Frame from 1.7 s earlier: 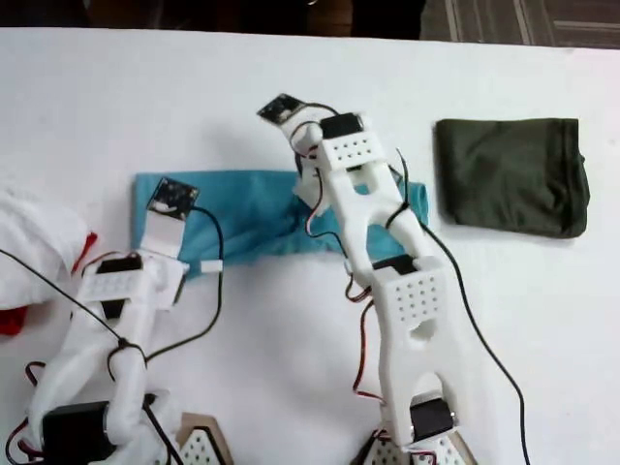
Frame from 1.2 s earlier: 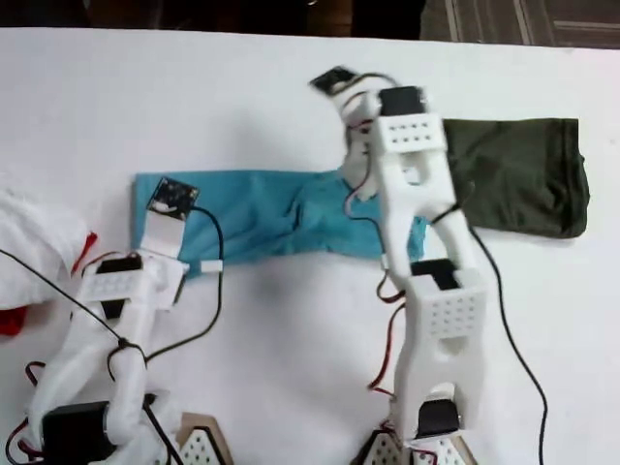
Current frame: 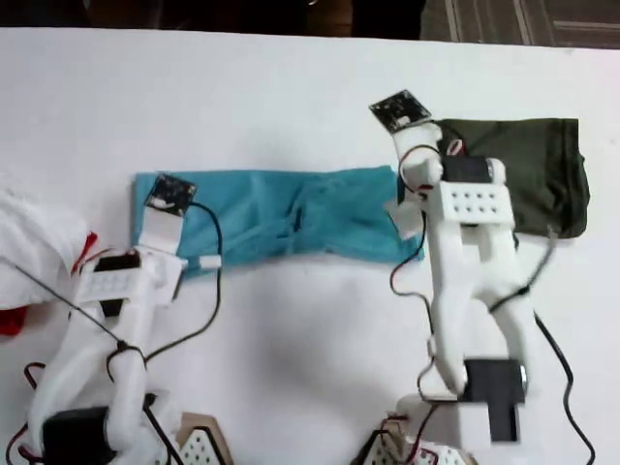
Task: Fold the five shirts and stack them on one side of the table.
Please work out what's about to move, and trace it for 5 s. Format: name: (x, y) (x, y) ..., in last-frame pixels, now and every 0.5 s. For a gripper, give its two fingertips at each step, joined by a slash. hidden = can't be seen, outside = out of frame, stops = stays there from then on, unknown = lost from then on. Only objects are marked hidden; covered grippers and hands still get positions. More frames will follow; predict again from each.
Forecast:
teal shirt: (278, 217) (278, 217) (278, 217) (278, 217) (273, 218) (249, 222) (281, 217) (311, 219) (319, 221) stops
left gripper: (153, 255)/(165, 258) (126, 236)/(165, 236) (131, 237)/(170, 235) (142, 237)/(175, 234) (160, 235)/(171, 233) (121, 229)/(131, 226) (225, 201)/(235, 202) (327, 197)/(336, 202) (344, 187)/(354, 193) (335, 181)/(346, 187) (348, 204)/(362, 217)
right gripper: (412, 211)/(422, 206) (447, 254)/(457, 249) (461, 283)/(472, 279) (471, 307)/(482, 303) (466, 313)/(478, 309) (463, 325)/(475, 323) stops

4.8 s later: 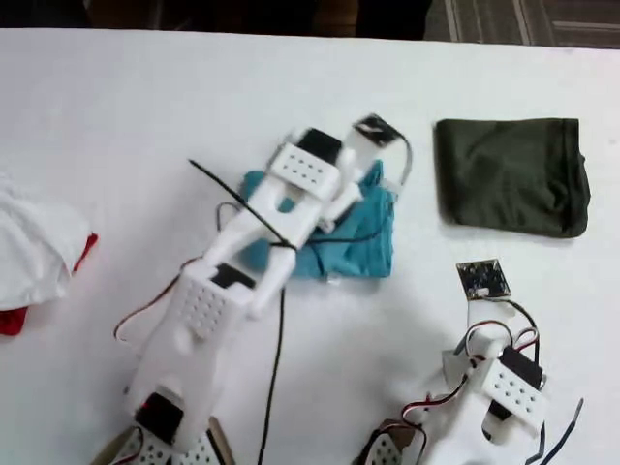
left gripper: (337, 198)/(349, 205) (365, 213)/(382, 233) (353, 198)/(368, 213) (349, 196)/(360, 206) (360, 189)/(369, 198) (363, 179)/(372, 188) (312, 152)/(323, 159) (167, 130)/(180, 133) (126, 201)/(139, 203) (98, 230)/(110, 232) (95, 229)/(106, 231)
right gripper: (467, 325)/(479, 325) (467, 325)/(479, 325) (467, 325)/(479, 325) (467, 325)/(479, 325) (467, 325)/(479, 325) (469, 325)/(480, 324) (473, 309)/(485, 309) (450, 251)/(469, 249) (402, 211)/(429, 204) (358, 207)/(391, 196) (354, 213)/(386, 201)

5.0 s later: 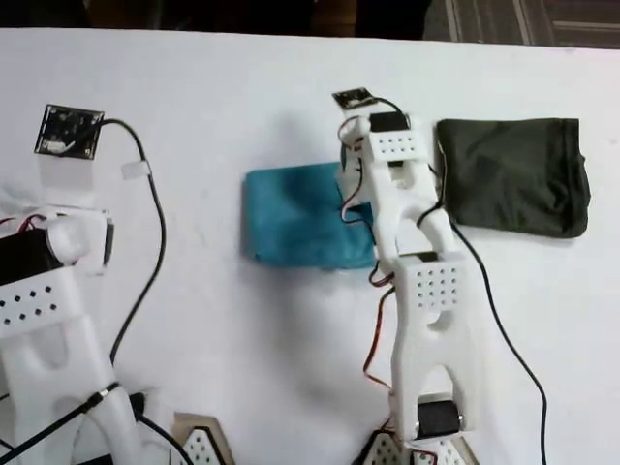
teal shirt: (321, 215) (323, 218) (371, 196) (433, 174) (499, 151) (517, 157) (522, 159) stops
left gripper: (95, 229)/(106, 231) (95, 227)/(106, 229) (95, 227)/(106, 229) (95, 227)/(106, 229) (95, 227)/(106, 229) (95, 227)/(106, 229) (62, 232)/(76, 232) (29, 238)/(46, 234) outside outside outside
right gripper: (354, 213)/(386, 201) (358, 213)/(372, 208) (406, 178)/(417, 173) (467, 155)/(478, 150) (532, 135)/(542, 130) (552, 148)/(563, 143) (564, 140)/(585, 133) (563, 137)/(597, 126) (522, 167)/(568, 152) (480, 198)/(539, 177) (443, 229)/(509, 198)

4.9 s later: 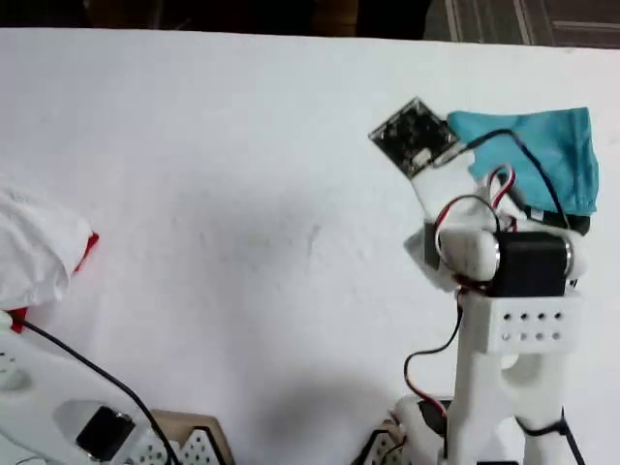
white shirt: (35, 248) (45, 226) (70, 189) (122, 214) (175, 238) (186, 245) (181, 244) (180, 244) (209, 233) (245, 219) (274, 207)
left gripper: outside (3, 219)/(13, 213) (77, 172)/(89, 175) (102, 185)/(117, 185) (126, 197)/(144, 195) (75, 228)/(94, 227) (49, 241)/(66, 243) (48, 242)/(65, 244) (70, 243)/(86, 245) (97, 244)/(113, 245) (121, 244)/(136, 246)
right gripper: (447, 222)/(515, 198) (430, 257)/(481, 200) (449, 271)/(508, 249) (444, 270)/(501, 244) (439, 268)/(495, 239) (358, 275)/(408, 234) (277, 287)/(316, 234) (253, 303)/(279, 253) (300, 261)/(321, 226) (362, 204)/(379, 185) (414, 153)/(436, 141)

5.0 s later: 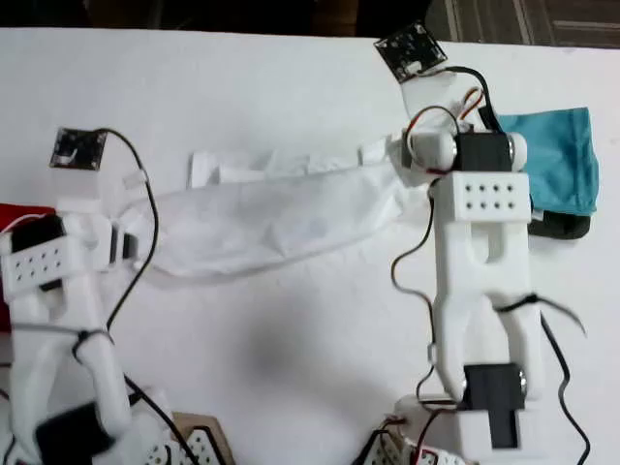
white shirt: (274, 207) (275, 208) (275, 208) (275, 208) (275, 208) (275, 209) (276, 209) (279, 209) (279, 208) (270, 203) (259, 200)
red shirt: (32, 260) (32, 257) (21, 254) (19, 254) (19, 254) (19, 254) (20, 252) (22, 248) (24, 246) (24, 248) (23, 252)
left gripper: (121, 244)/(136, 246) (57, 275)/(91, 265) (19, 261)/(52, 248) (79, 239)/(113, 230) (105, 242)/(139, 234) (108, 252)/(140, 245) (117, 255)/(142, 249) (133, 247)/(147, 243) (127, 233)/(137, 230) (95, 214)/(105, 210) (75, 209)/(86, 205)
right gripper: (414, 153)/(436, 141) (312, 203)/(361, 152) (311, 213)/(355, 164) (311, 215)/(354, 167) (311, 215)/(354, 167) (311, 215)/(354, 167) (311, 215)/(354, 167) (311, 217)/(354, 168) (309, 229)/(350, 181) (283, 252)/(319, 203) (244, 248)/(265, 219)

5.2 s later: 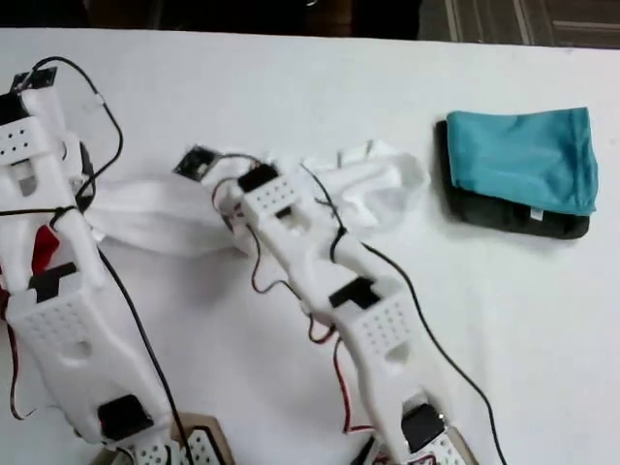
white shirt: (257, 201) (251, 180) (223, 190) (215, 272) (247, 252) (266, 243) (276, 242) (280, 242) stops
left gripper: (77, 212)/(87, 207) (54, 164)/(66, 161) (25, 132)/(38, 129) (37, 166)/(50, 164) (66, 193)/(79, 191) (79, 205)/(92, 203) stops
right gripper: (238, 235)/(250, 222) (276, 174)/(286, 165) (319, 152)/(331, 144) (335, 260)/(347, 250) (349, 204)/(367, 191) (330, 213)/(353, 188) (283, 279)/(309, 234) (257, 303)/(284, 251) (249, 289)/(275, 241) (246, 283)/(265, 248) (258, 254)/(267, 241)

